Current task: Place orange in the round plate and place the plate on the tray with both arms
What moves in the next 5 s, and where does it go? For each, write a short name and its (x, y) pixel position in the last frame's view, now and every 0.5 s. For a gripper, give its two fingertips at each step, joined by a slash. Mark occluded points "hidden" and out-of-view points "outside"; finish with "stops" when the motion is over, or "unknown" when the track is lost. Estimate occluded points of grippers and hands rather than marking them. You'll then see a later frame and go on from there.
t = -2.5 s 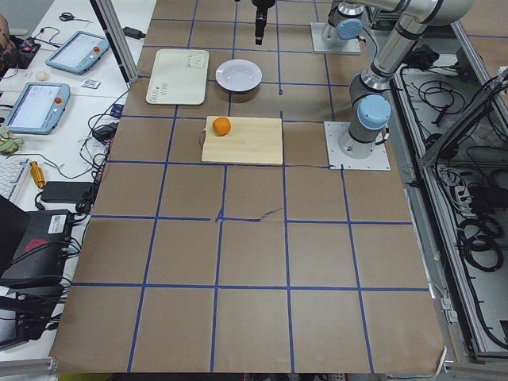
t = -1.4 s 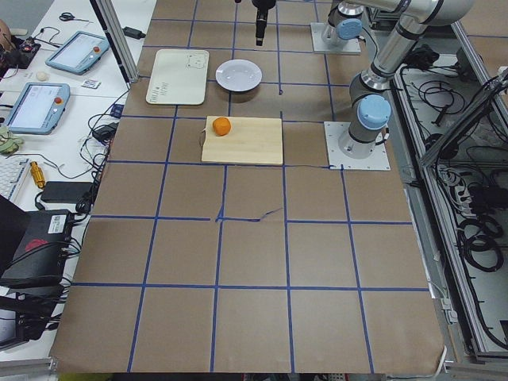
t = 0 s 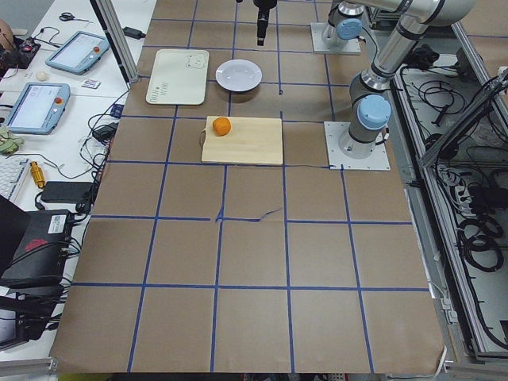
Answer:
orange: (221, 126) (221, 126) (221, 126) (221, 126) (221, 126) (221, 126) (221, 126) (223, 116) (225, 101) (228, 85) (233, 77)
robot's left gripper: (260, 46)/(262, 31) (260, 46)/(262, 31) (257, 50)/(259, 34) (231, 75)/(235, 61) (213, 103)/(219, 89) (219, 125)/(221, 110) (226, 131)/(224, 116) (224, 133)/(222, 120) (222, 122)/(220, 111) (231, 95)/(225, 85) (242, 74)/(234, 66)

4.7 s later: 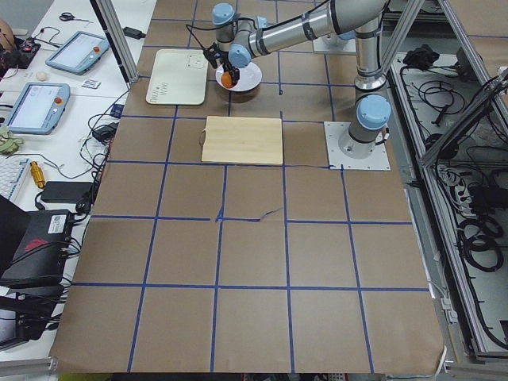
orange: (229, 79) (236, 76) stops
robot's left gripper: (235, 84)/(228, 75) (245, 75)/(237, 67) (245, 77)/(237, 65) (234, 66)/(230, 52) (239, 48)/(240, 32) (248, 39)/(250, 23) (238, 47)/(241, 31) (241, 55)/(244, 40) stops
robot's right gripper: outside outside outside outside outside (230, 8)/outside (235, 38)/(238, 32) (238, 56)/(241, 52) (239, 65)/(242, 61) (238, 66)/(241, 64) (239, 67)/(239, 66)

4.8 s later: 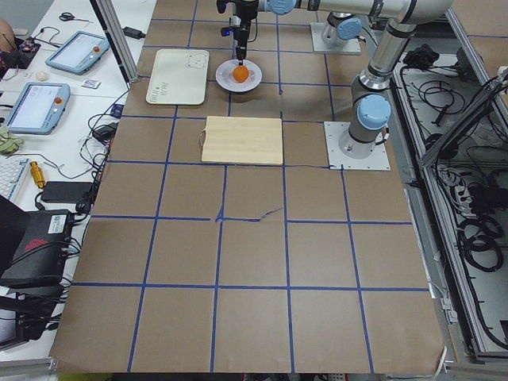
orange: (240, 74) (230, 70) (220, 65) (209, 61) (199, 65) (188, 69) (180, 72) stops
white round plate: (239, 75) (229, 69) (219, 62) (208, 56) (197, 60) (186, 64) (178, 68) stops
robot's right gripper: (239, 67)/(241, 66) (235, 64)/(235, 63) (222, 54)/(223, 53) (200, 43)/(201, 43) (177, 45)/(177, 45) (180, 53)/(180, 53) (182, 54)/(184, 54) (179, 38)/(187, 37) (195, 11)/(202, 5) outside outside

